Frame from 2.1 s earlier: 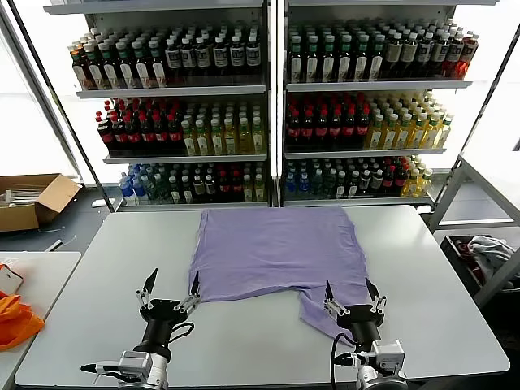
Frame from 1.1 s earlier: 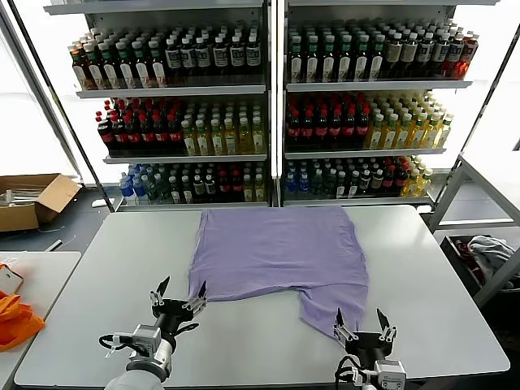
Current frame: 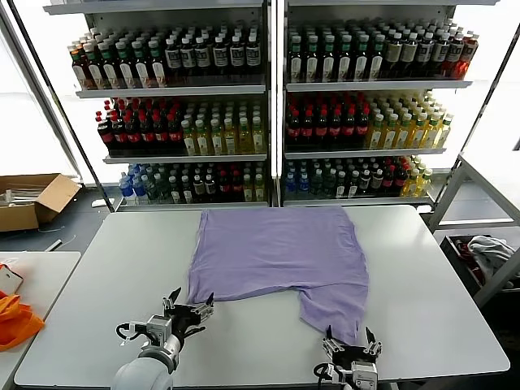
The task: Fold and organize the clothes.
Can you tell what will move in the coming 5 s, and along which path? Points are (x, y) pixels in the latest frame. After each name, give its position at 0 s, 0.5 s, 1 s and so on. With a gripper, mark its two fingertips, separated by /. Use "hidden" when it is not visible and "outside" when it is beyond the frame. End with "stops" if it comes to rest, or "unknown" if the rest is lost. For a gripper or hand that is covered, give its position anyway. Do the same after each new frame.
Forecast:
purple T-shirt: (283, 257) (282, 258) (282, 259) (281, 260) (279, 252) (277, 245) (274, 241) stops
robot's left gripper: (182, 288)/(213, 293) (186, 292)/(207, 295) (197, 299)/(199, 300) (201, 295)/(203, 295) (201, 271)/(203, 271) (198, 252)/(200, 252) (199, 247)/(201, 247) (201, 246)/(203, 246) (195, 242)/(207, 243) (183, 248)/(212, 250) (183, 258)/(212, 260)
robot's right gripper: (364, 332)/(328, 330) (359, 339)/(331, 337) (349, 344)/(342, 343) (347, 330)/(345, 329) (354, 283)/(352, 283) (350, 249)/(348, 248) (342, 237)/(339, 237) (336, 235)/(334, 235) (339, 228)/(327, 227) (358, 242)/(329, 236) (365, 259)/(334, 255)

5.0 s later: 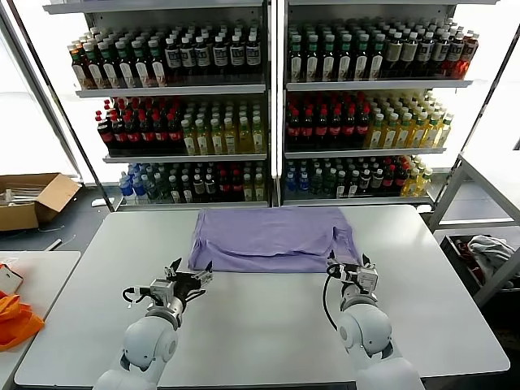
purple T-shirt: (275, 241) (275, 241) (275, 241) (276, 241) (277, 245) (277, 255) (278, 280) (279, 296) stops
robot's left gripper: (183, 258)/(212, 260) (183, 255)/(212, 258) (180, 256)/(207, 258) (191, 265)/(199, 266) (197, 271)/(199, 272) (190, 277)/(191, 277) (181, 315)/(183, 315) (178, 338)/(191, 340) (166, 317)/(203, 321) (166, 296)/(203, 301) (176, 282)/(210, 288)
robot's right gripper: (365, 259)/(334, 255) (370, 268)/(340, 264) (369, 271)/(341, 267) (358, 277)/(348, 275) (352, 283)/(349, 282) (354, 296)/(351, 295) (369, 327)/(366, 327) (380, 339)/(363, 336) (391, 323)/(354, 316) (384, 295)/(350, 291) (370, 264)/(339, 260)

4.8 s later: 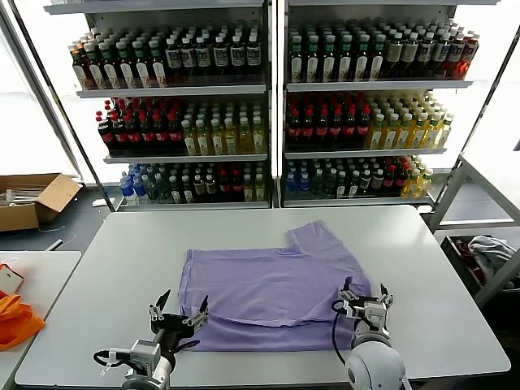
purple T-shirt: (279, 297) (279, 297) (279, 297) (279, 297) (279, 297) (279, 297) (280, 298) (280, 298) (278, 298) (276, 299) (276, 307)
robot's left gripper: (172, 289)/(207, 294) (181, 267)/(212, 273) (179, 245)/(207, 250) (179, 239)/(206, 242) (179, 243)/(206, 245) (187, 249)/(202, 251) (199, 257)/(201, 257) (206, 255)/(207, 255) (195, 245)/(197, 245) (192, 245)/(194, 245) (199, 267)/(200, 267)
robot's right gripper: (377, 279)/(344, 275) (356, 242)/(327, 236) (336, 221)/(310, 217) (334, 222)/(308, 219) (333, 229)/(308, 227) (331, 235)/(308, 233) (326, 241)/(317, 240) (327, 241)/(325, 240) (329, 226)/(327, 226) (335, 229)/(333, 228) (344, 260)/(342, 259)

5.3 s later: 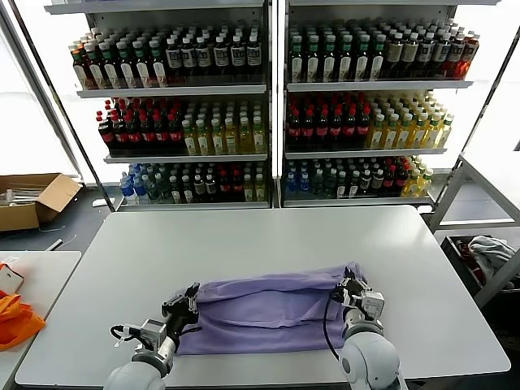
purple T-shirt: (277, 313) (278, 316) (278, 317) (278, 317) (278, 317) (278, 317) (278, 317) (279, 317) (240, 312) (177, 304) (124, 297)
robot's left gripper: (198, 283)/(200, 284) (193, 292)/(195, 293) (193, 293)/(200, 295) (186, 288)/(213, 295) (171, 289)/(206, 293) (168, 301)/(201, 301) (177, 311)/(200, 310) (193, 313)/(196, 313) (173, 300)/(176, 300) (71, 265)/(74, 264) (61, 252)/(64, 252)
robot's right gripper: (349, 276)/(347, 276) (358, 288)/(355, 287) (354, 304)/(351, 303) (369, 305)/(350, 301) (388, 291)/(353, 282) (388, 288)/(353, 279) (388, 286)/(352, 277) (389, 283)/(353, 273) (388, 278)/(352, 269) stops

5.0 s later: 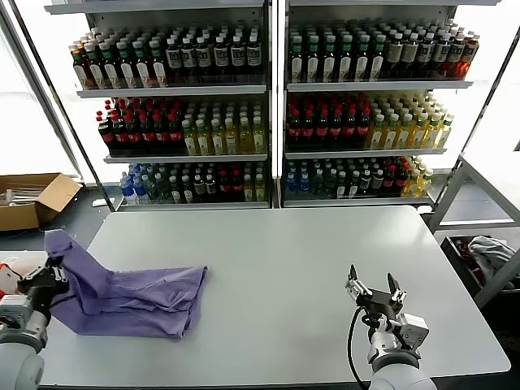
purple T-shirt: (124, 297) (146, 301) (156, 302) (163, 303) (164, 303) (164, 303) (164, 303) (164, 303) (166, 303) (150, 299) (110, 289)
robot's left gripper: (61, 252)/(64, 252) (150, 277)/(153, 277) (181, 283)/(183, 283) (205, 290)/(221, 291) (187, 266)/(217, 262) (124, 269)/(159, 267) (109, 285)/(144, 282) (114, 296)/(145, 290) (121, 299)/(144, 295) (133, 299)/(138, 298) (84, 275)/(87, 275)
robot's right gripper: (386, 277)/(350, 268) (384, 279)/(347, 270) (381, 286)/(344, 277) (378, 286)/(342, 276) (375, 285)/(339, 276) (372, 282)/(337, 274) (373, 283)/(337, 276) (372, 287)/(336, 278) (371, 287)/(335, 279) (373, 284)/(337, 276) (368, 282)/(333, 274)

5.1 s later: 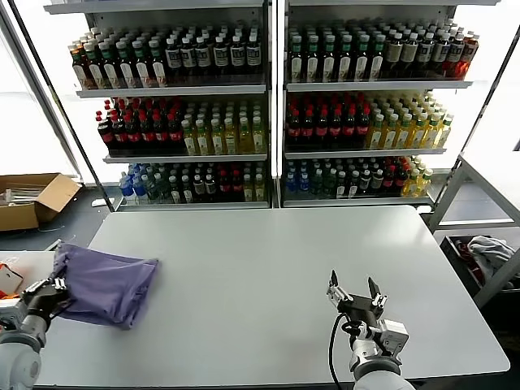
purple T-shirt: (102, 287) (123, 289) (144, 291) (166, 296) (170, 297) stops
robot's left gripper: (62, 266)/(65, 265) (59, 240)/(62, 241) (170, 284)/(172, 284) (194, 262)/(208, 265) (165, 258)/(198, 263) (138, 268)/(174, 272) (129, 276)/(166, 281) (121, 299)/(155, 308) (120, 316)/(152, 327) (115, 316)/(147, 327) (116, 309)/(148, 321)
robot's right gripper: (367, 281)/(331, 273) (367, 284)/(332, 276) (372, 289)/(336, 280) (359, 292)/(324, 284) (302, 285)/(272, 278) (249, 296)/(218, 289) (239, 294)/(209, 288) (237, 290)/(207, 284) (232, 288)/(204, 282) stops

